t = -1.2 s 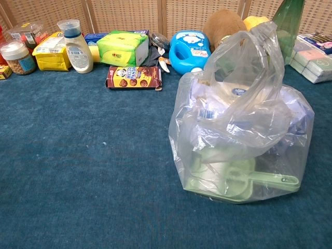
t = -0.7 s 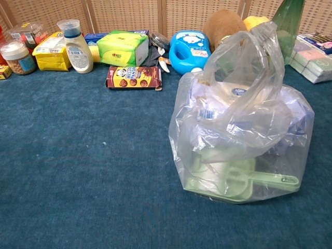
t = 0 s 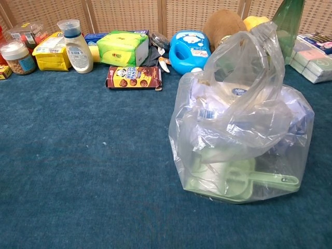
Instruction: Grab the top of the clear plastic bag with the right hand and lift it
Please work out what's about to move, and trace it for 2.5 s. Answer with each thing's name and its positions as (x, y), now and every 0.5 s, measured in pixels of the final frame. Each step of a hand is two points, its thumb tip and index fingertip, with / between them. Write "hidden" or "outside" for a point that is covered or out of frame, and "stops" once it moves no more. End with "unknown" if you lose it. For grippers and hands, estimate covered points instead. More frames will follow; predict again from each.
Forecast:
clear plastic bag: (242, 125) (242, 125) (241, 125) (240, 124) (239, 117) (241, 105)
right robot hand: outside (325, 29)/(280, 61) (299, 14)/(251, 56) (262, 0)/(207, 45) (246, 0)/(185, 36) outside

